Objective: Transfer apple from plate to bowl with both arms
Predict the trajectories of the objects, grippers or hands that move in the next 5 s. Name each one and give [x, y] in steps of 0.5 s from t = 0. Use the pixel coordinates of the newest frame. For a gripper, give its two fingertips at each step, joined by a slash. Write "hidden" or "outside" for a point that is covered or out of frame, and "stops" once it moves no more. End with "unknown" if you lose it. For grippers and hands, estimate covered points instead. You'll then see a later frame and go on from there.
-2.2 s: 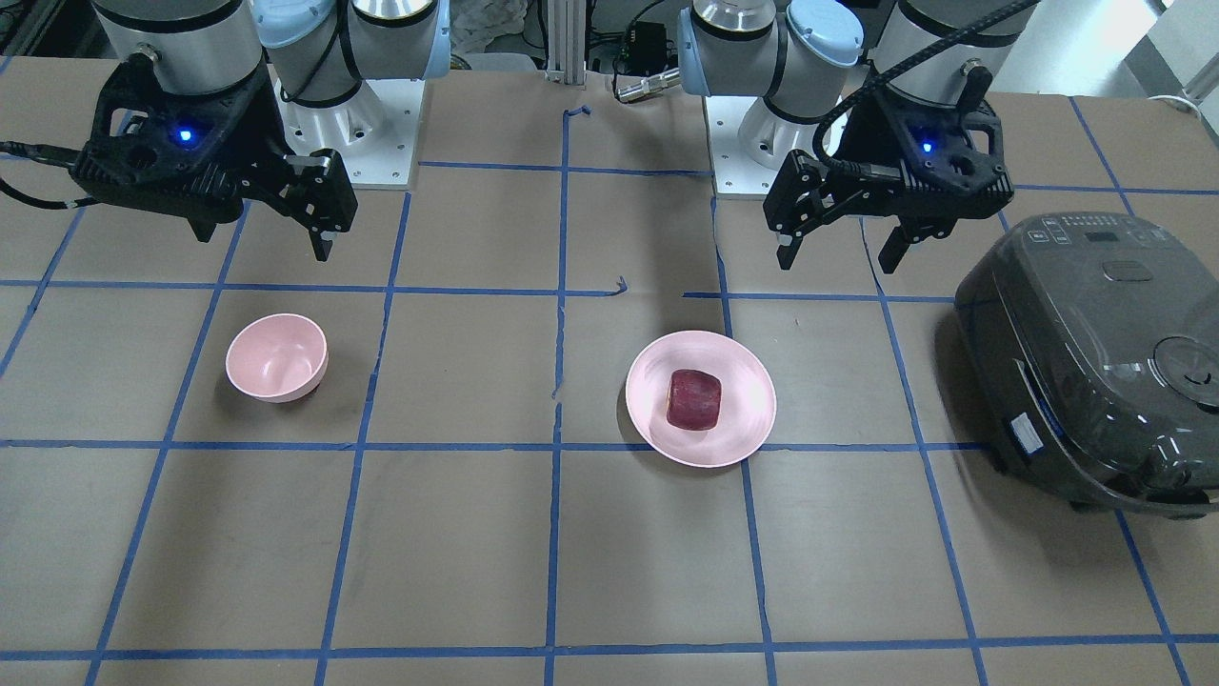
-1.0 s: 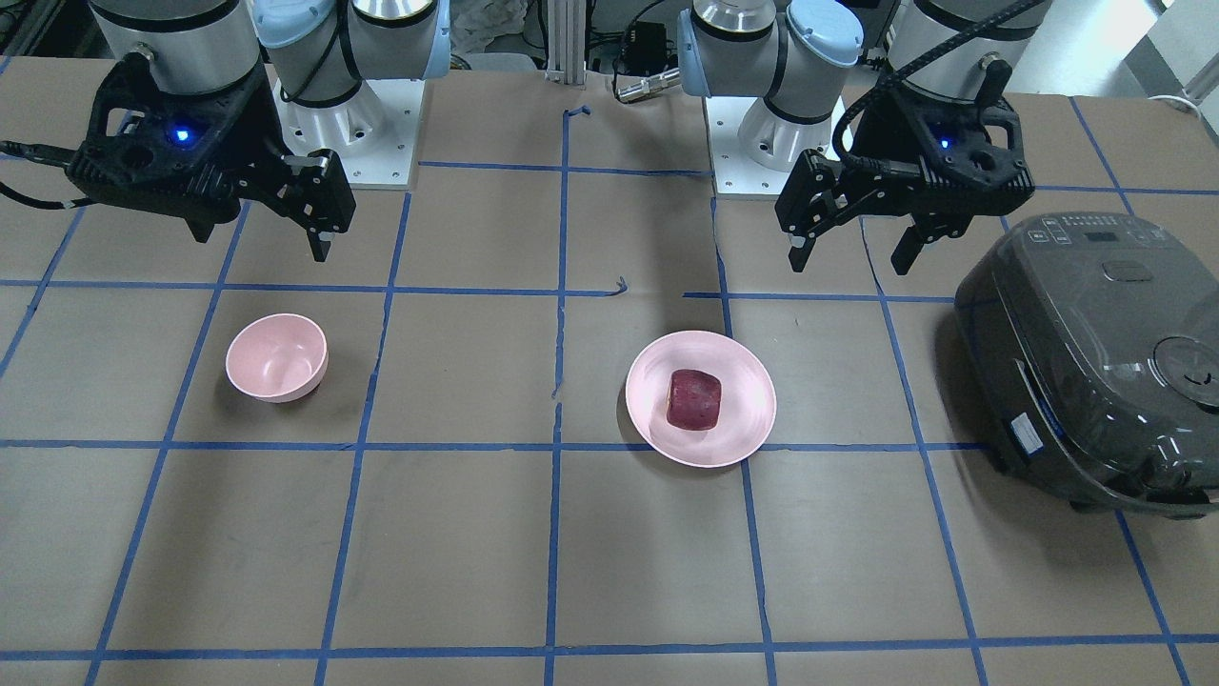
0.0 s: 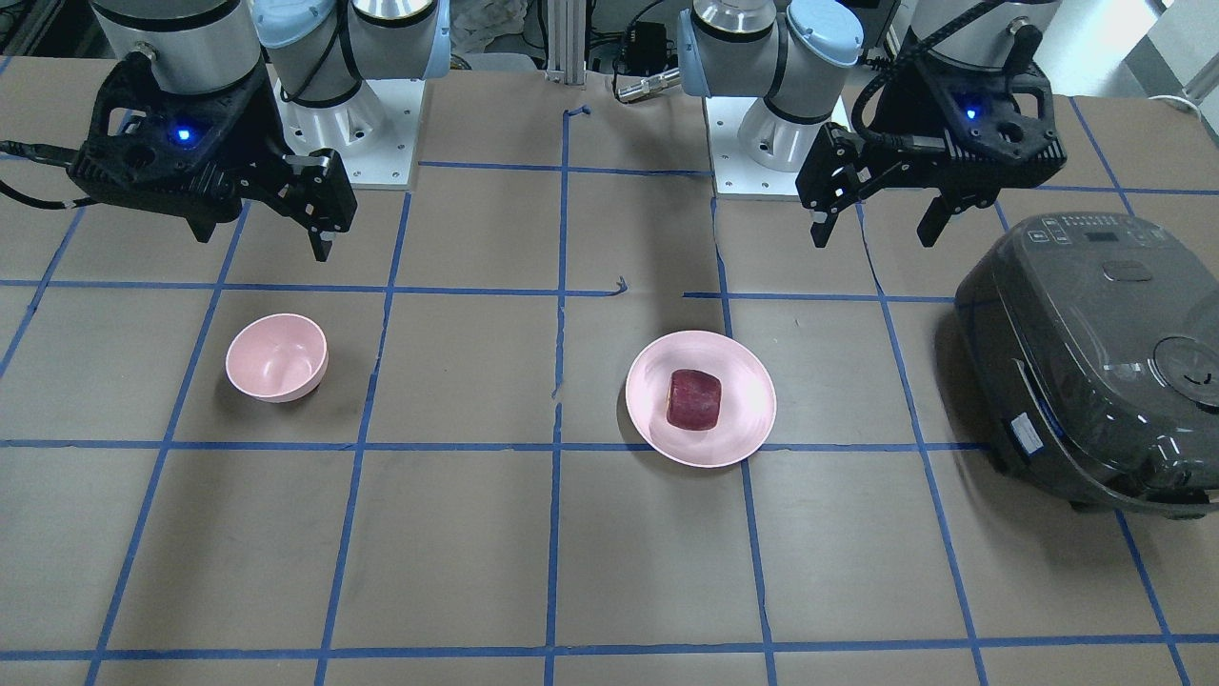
small pink bowl: [276, 356] [276, 356] [276, 356] [276, 356] [276, 356] [276, 356] [276, 356] [275, 358] [273, 359] [296, 363] [365, 371]
robot's left gripper: [921, 240]/[823, 242] [921, 240]/[823, 242] [921, 240]/[823, 242] [928, 241]/[831, 244] [913, 258]/[820, 261] [862, 308]/[776, 311] [803, 350]/[725, 349] [762, 380]/[690, 380] [734, 391]/[667, 391] [723, 406]/[659, 406] [714, 417]/[666, 416]
robot's right gripper: [320, 252]/[213, 235] [322, 256]/[215, 239] [322, 258]/[216, 241] [333, 262]/[227, 250] [345, 266]/[241, 260] [279, 294]/[184, 288] [230, 348]/[154, 341] [259, 360]/[205, 357] [256, 359]/[230, 358] [237, 364]/[235, 364] [324, 370]/[322, 370]

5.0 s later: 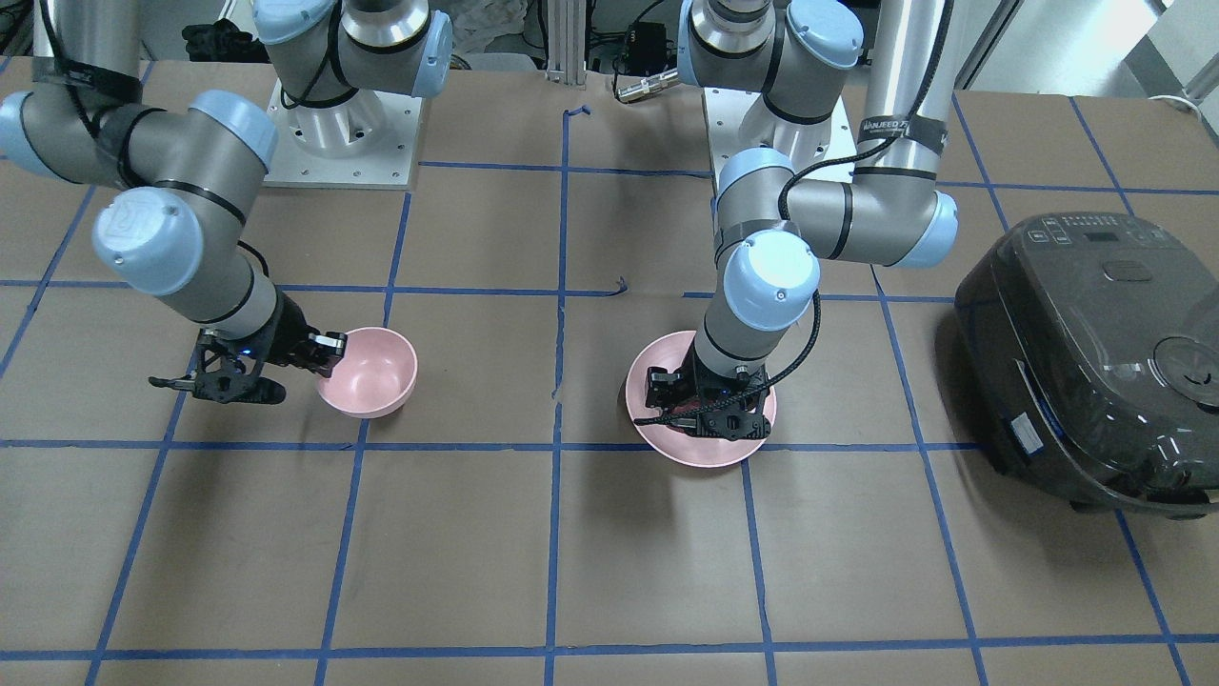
dark red apple: [693, 400] [692, 392] [632, 379] [565, 367] [524, 361] [485, 357] [451, 353] [450, 360] stops
small pink bowl: [368, 372] [446, 361] stops
robot's left gripper: [715, 417]/[666, 416] [722, 402]/[669, 399] [686, 392]/[633, 388] [592, 377]/[538, 371] [506, 369]/[453, 359] [486, 364]/[434, 354] [477, 370]/[427, 359] [492, 367]/[423, 353] [539, 353]/[467, 340] [720, 338]/[640, 333] [872, 279]/[784, 281]
robot's right gripper: [330, 369]/[327, 369] [415, 356]/[413, 356] [415, 369]/[383, 365] [376, 330]/[290, 318] [347, 268]/[249, 255] [346, 262]/[246, 249] stops

